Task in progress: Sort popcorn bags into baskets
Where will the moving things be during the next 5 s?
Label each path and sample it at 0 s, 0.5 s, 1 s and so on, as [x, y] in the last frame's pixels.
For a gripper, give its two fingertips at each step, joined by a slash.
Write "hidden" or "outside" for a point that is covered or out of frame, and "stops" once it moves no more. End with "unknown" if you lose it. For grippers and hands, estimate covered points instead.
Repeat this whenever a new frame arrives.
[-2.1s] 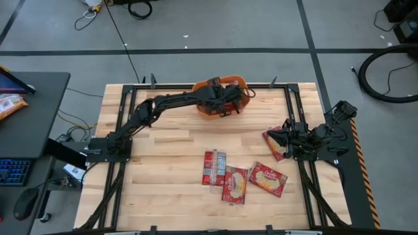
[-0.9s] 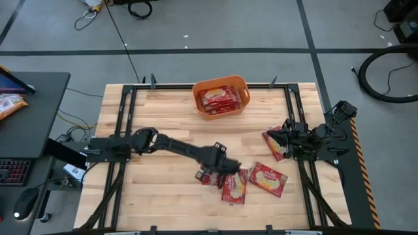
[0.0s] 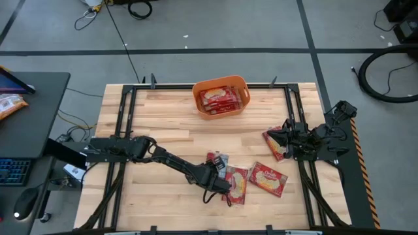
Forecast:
red popcorn bag: [216, 169] [222, 175] [220, 172] [214, 149] [214, 116] [216, 98] stops
red popcorn bag: [234, 185] [241, 189] [244, 190] [244, 190] [244, 190] [244, 190] [244, 190] [244, 190] [244, 190] [240, 180] [236, 168]
robot's left gripper: [210, 163]/[205, 166] [215, 172]/[211, 174] [211, 173]/[210, 173] [217, 149]/[217, 149] [222, 113]/[222, 113] [215, 86]/[215, 86] [214, 85]/[215, 86] [235, 121]/[235, 126] [246, 173]/[244, 178] [242, 178]/[240, 183] [225, 153]/[227, 158]

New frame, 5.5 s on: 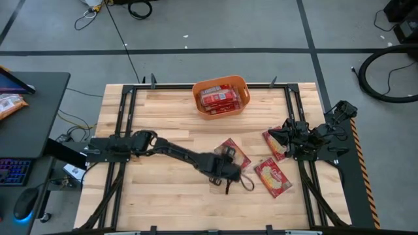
red popcorn bag: [233, 156] [233, 156] [233, 155] [229, 135] [223, 104] [218, 94] stops
robot's left gripper: [229, 159]/[227, 164] [228, 156]/[225, 163] [225, 157]/[224, 158] [231, 139]/[231, 139] [218, 102]/[218, 103] [214, 93]/[215, 97] [247, 132]/[247, 140] [245, 154]/[242, 160] [230, 160]/[228, 163] [211, 151]/[210, 154] [199, 138]/[200, 141]
robot's right gripper: [269, 131]/[269, 130] [269, 131]/[269, 130] [269, 131]/[269, 130] [269, 130]/[269, 130] [270, 130]/[270, 130] [270, 130]/[270, 130] [270, 130]/[270, 130] [270, 130]/[270, 130] [270, 130]/[270, 129] [273, 122]/[273, 121] [263, 130]/[263, 129]

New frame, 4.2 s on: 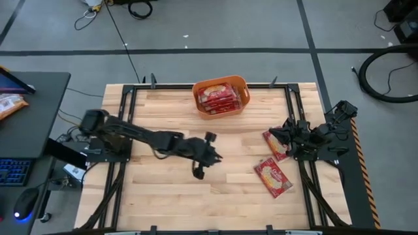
red popcorn bag: [278, 143] [278, 143] [278, 143] [278, 143] [278, 143] [278, 143] [278, 143] [269, 141] [258, 139] [247, 136] [246, 136]
robot's left gripper: [223, 158]/[222, 161] [205, 145]/[205, 148] [197, 134]/[198, 137] [189, 132]/[189, 134] [183, 135]/[183, 136] [166, 132]/[166, 133] stops
robot's right gripper: [270, 130]/[270, 129] [271, 122]/[271, 122] [258, 136]/[259, 135] [259, 140]/[260, 139] [264, 143]/[267, 137] [267, 146]/[271, 141] [268, 145]/[270, 142] [259, 145]/[259, 144] [241, 134]/[241, 134] [239, 143]/[241, 138] [249, 137]/[252, 131]

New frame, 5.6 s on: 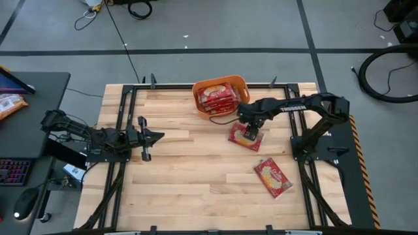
red popcorn bag: [246, 136] [245, 138] [245, 138] [246, 133] [243, 131] [241, 131] [241, 131] [241, 131] [241, 131] [240, 129] [231, 127]
robot's right gripper: [250, 131]/[252, 126] [250, 136]/[252, 131] [251, 135]/[251, 134] [250, 127]/[250, 127] [244, 121]/[244, 121] [247, 125]/[248, 123] [254, 144]/[254, 136] [253, 142]/[254, 132] [254, 140]/[254, 132] [254, 136]/[254, 136] [243, 122]/[243, 122]

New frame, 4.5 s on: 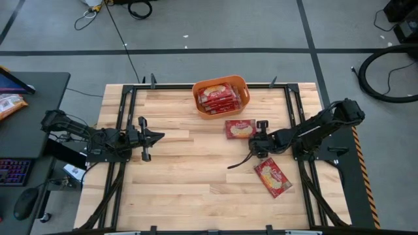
red popcorn bag: [273, 177] [273, 177] [273, 177] [273, 177] [273, 177] [273, 177] [269, 170] [259, 153] [249, 135] [245, 129] [246, 128]
red popcorn bag: [240, 129] [231, 127] [223, 112] [217, 96] [217, 91] stops
robot's right gripper: [254, 136]/[254, 136] [243, 122]/[243, 122] [235, 98]/[235, 98] [232, 85]/[232, 84] [235, 90]/[236, 85] [238, 130]/[239, 125] [264, 169]/[264, 164] [259, 160]/[259, 155] [235, 135]/[236, 130] [233, 137]/[234, 133] [236, 136]/[239, 129]

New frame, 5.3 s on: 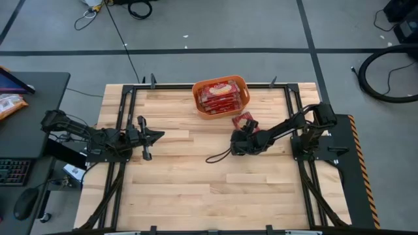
red popcorn bag: [248, 127] [249, 127] [249, 128] [243, 134] [238, 140] [238, 140] [238, 141] [238, 139] stops
robot's right gripper: [239, 136]/[242, 130] [249, 137]/[250, 134] [252, 135]/[252, 135] [247, 128]/[247, 128] [243, 125]/[243, 125] [238, 147]/[239, 144] [235, 157]/[237, 150] [232, 160]/[235, 150] [238, 157]/[241, 147] [242, 152]/[243, 149] [243, 149]/[243, 149]

